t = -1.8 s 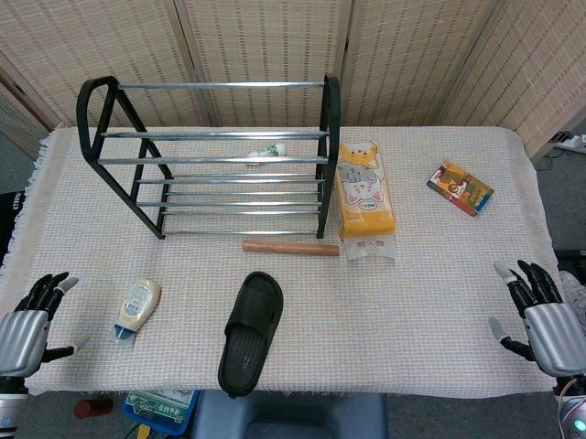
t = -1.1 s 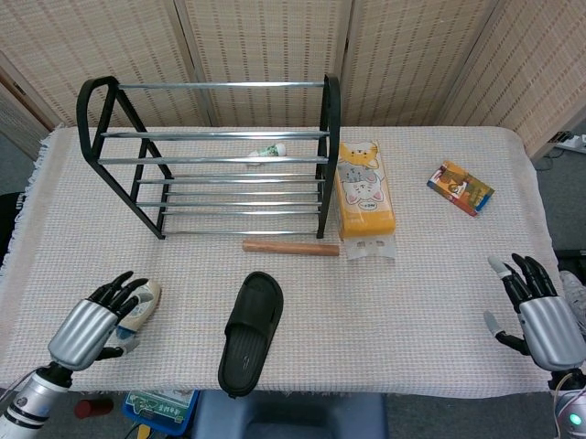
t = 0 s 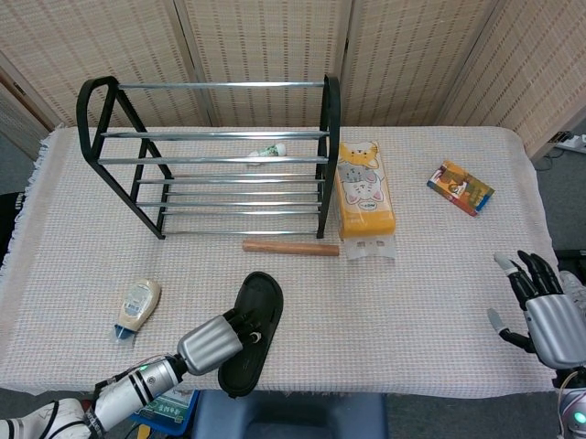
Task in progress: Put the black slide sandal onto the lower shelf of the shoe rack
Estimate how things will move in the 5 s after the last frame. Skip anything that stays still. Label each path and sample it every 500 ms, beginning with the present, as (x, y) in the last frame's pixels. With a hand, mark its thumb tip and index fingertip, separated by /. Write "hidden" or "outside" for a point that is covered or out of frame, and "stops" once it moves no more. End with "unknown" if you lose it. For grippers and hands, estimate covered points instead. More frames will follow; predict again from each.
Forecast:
black slide sandal: (251, 333) (244, 311) (242, 302) (242, 302) (242, 302) (245, 300) (246, 299) (247, 299) (249, 298) (254, 299) (248, 296)
left robot hand: (244, 353)/(259, 336) (241, 326)/(253, 309) (241, 322)/(255, 299) (243, 331)/(257, 311) (248, 334)/(262, 316) (250, 333)/(265, 321) (251, 330)/(267, 316) (252, 324)/(269, 310) (256, 321)/(272, 307) (260, 320)/(277, 308) (256, 317)/(272, 305)
right robot hand: (490, 310)/(495, 255) (492, 311)/(499, 255) (494, 312)/(500, 257) (494, 314)/(500, 258) (494, 315)/(500, 259) (496, 315)/(504, 259) (499, 315)/(508, 259) (501, 315)/(511, 260) (505, 316)/(515, 261) stops

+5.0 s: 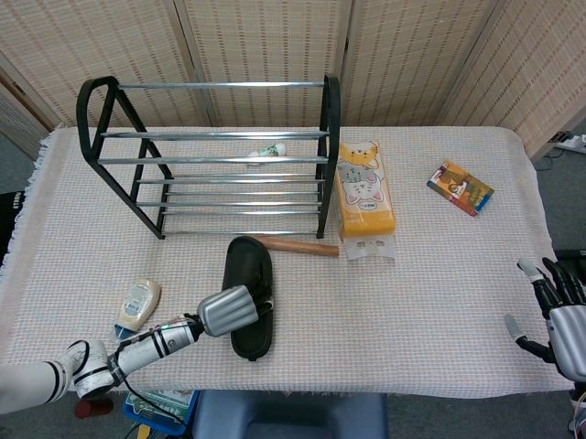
black slide sandal: (248, 296) (251, 270) (247, 249) (242, 232) (238, 225) (239, 223) (239, 223) (239, 223) (239, 223) (236, 216) (233, 208)
left robot hand: (256, 317)/(272, 305) (261, 291)/(276, 278) (259, 267)/(273, 254) (256, 249)/(268, 237) (251, 243)/(263, 229) (250, 248)/(264, 230) (256, 278)/(273, 261) (259, 297)/(274, 286) (255, 290)/(269, 279) (251, 275)/(265, 264) (247, 266)/(260, 254)

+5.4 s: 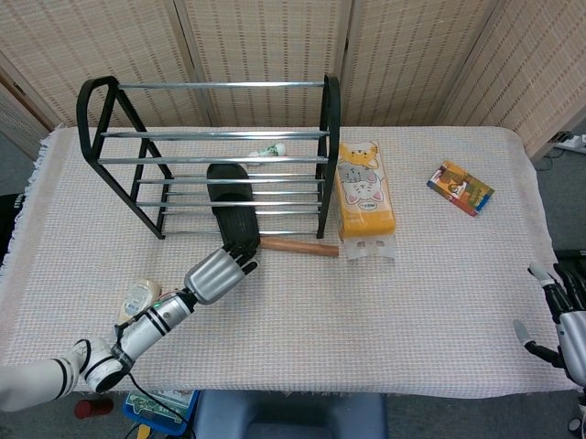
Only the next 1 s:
left robot hand: (242, 278)/(256, 263) (165, 307)/(181, 261) (98, 326)/(91, 273)
right robot hand: (516, 321)/(530, 265) (508, 324)/(520, 268) (486, 326)/(487, 273)

